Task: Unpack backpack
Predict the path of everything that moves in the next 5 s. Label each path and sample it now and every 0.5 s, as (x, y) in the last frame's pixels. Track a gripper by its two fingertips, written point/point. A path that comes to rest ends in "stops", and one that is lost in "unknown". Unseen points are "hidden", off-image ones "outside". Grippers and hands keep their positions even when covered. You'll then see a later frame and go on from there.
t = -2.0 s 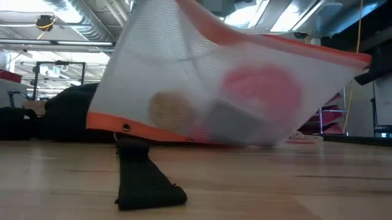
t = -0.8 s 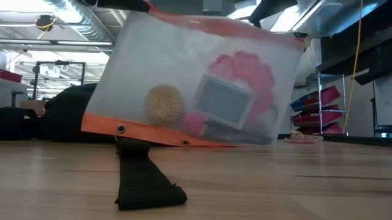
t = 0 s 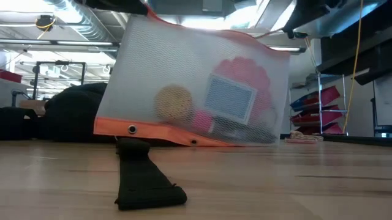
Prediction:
white mesh pouch with orange trim: (196, 84) (197, 85) (207, 91) (217, 91) (225, 93) (255, 105) (279, 130) (283, 136) (293, 137) (300, 137) (308, 139)
pink flower-shaped disc: (240, 89) (240, 90) (252, 94) (260, 98) (264, 105) hidden hidden hidden hidden hidden hidden
round tan object: (173, 104) (173, 105) (187, 117) (195, 121) (205, 126) hidden hidden hidden hidden hidden hidden
blue and white playing card box: (229, 99) (229, 100) (244, 108) (251, 114) (258, 124) hidden hidden hidden hidden hidden hidden
small bright pink object: (203, 121) (203, 122) (220, 133) (225, 136) hidden hidden hidden hidden hidden hidden hidden
small blue patterned packet: (232, 131) (232, 132) (244, 136) hidden hidden hidden hidden hidden hidden hidden hidden
clear safety glasses with black tips: (246, 128) (246, 129) (257, 133) hidden hidden hidden hidden hidden hidden hidden hidden
robot's left gripper: (146, 11)/(146, 11) (145, 13)/(145, 13) (157, 32)/(157, 32) (167, 33)/(168, 32) (179, 45)/(184, 35) (189, 46)/(189, 26) (180, 68)/(179, 61) (187, 115)/(183, 129) (198, 132)/(193, 147) (204, 141)/(201, 153) (237, 108)/(245, 112)
robot's right gripper: (285, 31)/(285, 31) (308, 43)/(308, 43) (310, 45)/(310, 45) (308, 45)/(308, 45) (306, 44)/(306, 44) (308, 46)/(308, 46) (310, 69)/(312, 66) (286, 64)/(283, 67) (285, 64)/(283, 67) (282, 66)/(279, 75) (297, 89)/(289, 94)

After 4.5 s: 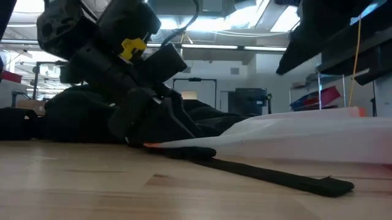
white mesh pouch with orange trim: (300, 137) (308, 139) (317, 140) (325, 141) (332, 141) (338, 140) (342, 139) stops
pink flower-shaped disc: hidden hidden hidden hidden hidden hidden hidden hidden (315, 131) (328, 130) (334, 130)
robot's left gripper: (204, 141)/(201, 153) (237, 108)/(245, 112) (243, 139)/(248, 147) (245, 143)/(246, 144) (243, 145)/(245, 146) (242, 147)/(243, 149) (257, 122)/(261, 122) (278, 144)/(292, 149) (273, 155)/(291, 154) (272, 156)/(289, 157) (271, 157)/(289, 158)
robot's right gripper: (282, 66)/(279, 75) (297, 89)/(289, 94) (298, 90)/(291, 95) (267, 103)/(263, 106) (279, 138)/(277, 138) (300, 143)/(297, 144) (275, 131)/(272, 132) (302, 128)/(297, 129) (322, 133)/(317, 133) (356, 140)/(351, 139) (384, 132)/(377, 130)

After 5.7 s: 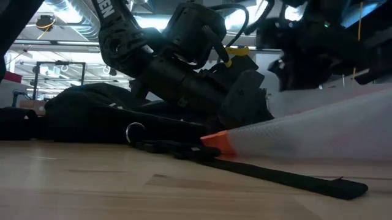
white mesh pouch with orange trim: (340, 125) (342, 133) (343, 139) (343, 139) (342, 123) (342, 125) (343, 134) (343, 141) (343, 141) (341, 142) (337, 145)
robot's right gripper: (284, 113)/(281, 113) (322, 114)/(316, 112) outside/(374, 105) outside/(389, 149) (349, 126)/(327, 127) (307, 126)/(298, 123) (357, 134)/(342, 128) outside (367, 98)/(353, 99) (302, 117)/(295, 115) (335, 143)/(325, 134)

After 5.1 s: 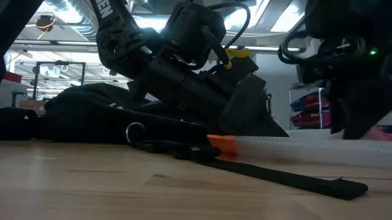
white mesh pouch with orange trim: (336, 145) (334, 147) (334, 147) (332, 147) (328, 147) (323, 149) (322, 149) (318, 149) (314, 149) (312, 149) (311, 149)
robot's left gripper: (273, 154)/(291, 156) (272, 154)/(291, 157) (273, 153)/(292, 155) (273, 153)/(293, 154) (272, 152)/(292, 153) (271, 153)/(291, 154) (263, 151)/(283, 157) (248, 143)/(268, 151) (249, 145)/(269, 152) stops
robot's right gripper: (346, 144)/(336, 135) (375, 130)/(363, 119) (305, 112)/(304, 108) (292, 130)/(291, 126) (321, 146)/(317, 140) (334, 135)/(330, 129) (347, 115)/(336, 113) (339, 104)/(330, 102) (346, 130)/(341, 124) (381, 137)/(368, 129) (339, 134)/(337, 126)

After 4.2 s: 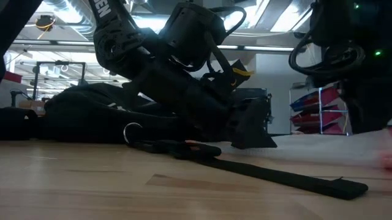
white mesh pouch with orange trim: (312, 149) (311, 149) (310, 149) (309, 149) (308, 149) (309, 149) (311, 149) (316, 149) (321, 148) (300, 136) (275, 130)
robot's left gripper: (250, 145)/(270, 152) (250, 144)/(271, 152) (251, 145)/(271, 152) (251, 146)/(271, 153) (253, 143)/(274, 149) (246, 111)/(261, 121) (249, 133)/(256, 133) (254, 146)/(259, 145) (260, 146)/(260, 146) (255, 118)/(255, 118) (236, 72)/(236, 73)
robot's right gripper: (368, 141)/(358, 133) (352, 126)/(346, 118) (346, 143)/(345, 135) (378, 142)/(373, 133) (375, 144)/(372, 137) (355, 142)/(355, 136) (351, 141)/(350, 135) (346, 141)/(346, 135) (344, 140)/(343, 134) (332, 134)/(333, 126) (307, 103)/(313, 95)

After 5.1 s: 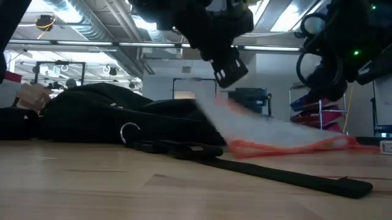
white mesh pouch with orange trim: (269, 130) (262, 131) (257, 132) (258, 133) (262, 137) (260, 136) (257, 121) (246, 99) (237, 87) (255, 73) (254, 71)
black backpack with straps: (118, 117) (118, 117) (118, 117) (118, 117) (118, 117) (119, 117) (123, 115) (129, 110) (133, 107) (139, 104) (142, 104)
small blue patterned packet: hidden hidden hidden hidden hidden hidden hidden (255, 130) (252, 140) stops
clear safety glasses with black tips: hidden hidden hidden hidden hidden hidden hidden (271, 120) (265, 111) (291, 117) (305, 134)
robot's left gripper: (235, 67)/(235, 67) (232, 79)/(232, 79) (230, 104)/(238, 105) (228, 110)/(236, 109) (219, 134)/(227, 139) (221, 135)/(223, 138) (233, 108)/(233, 108) (227, 70)/(227, 70) (220, 58)/(221, 58) (231, 38)/(231, 38) (229, 47)/(230, 47)
robot's right gripper: (305, 100)/(312, 92) (316, 104)/(325, 97) (318, 108)/(326, 100) (316, 108)/(324, 102) (315, 109)/(323, 102) (314, 109)/(322, 102) (314, 109)/(322, 102) (311, 113)/(318, 107) (295, 105)/(302, 99) (285, 64)/(293, 59) (290, 61)/(297, 57)

